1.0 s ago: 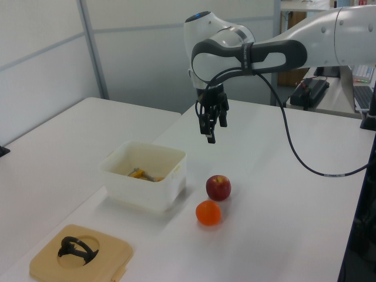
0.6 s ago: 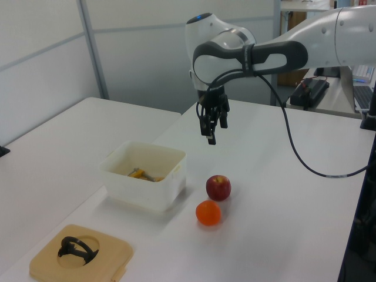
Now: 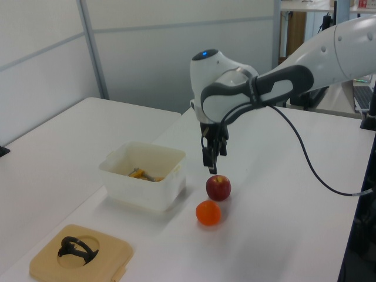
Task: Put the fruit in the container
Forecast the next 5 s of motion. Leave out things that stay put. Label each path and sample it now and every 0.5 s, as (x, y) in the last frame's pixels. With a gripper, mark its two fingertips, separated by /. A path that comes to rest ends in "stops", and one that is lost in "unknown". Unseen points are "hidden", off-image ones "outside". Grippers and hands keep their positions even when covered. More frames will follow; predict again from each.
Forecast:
red apple: (219, 188) (219, 188) (219, 188) (207, 177) (186, 152) (170, 149) (164, 175) stops
orange: (208, 213) (208, 213) (208, 213) (208, 213) (208, 213) (208, 213) (208, 213) (208, 213) (208, 213) (206, 211) (194, 193)
gripper: (223, 156)/(214, 173) (224, 172)/(216, 190) (223, 176)/(217, 195) (219, 174)/(213, 191) (194, 144)/(183, 156) (180, 139)/(163, 150) (193, 150)/(179, 164) (206, 180)/(197, 199) (213, 195)/(207, 217) (216, 205)/(213, 224) (202, 188)/(197, 205)

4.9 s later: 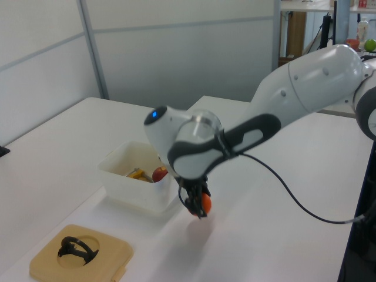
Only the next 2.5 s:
orange: (199, 203) (175, 157) (162, 160) hidden hidden hidden
gripper: (208, 197)/(204, 215) (185, 154)/(176, 168) (174, 151)/(159, 165) (204, 141)/(192, 157) (213, 138)/(202, 153) (213, 139)/(202, 154)

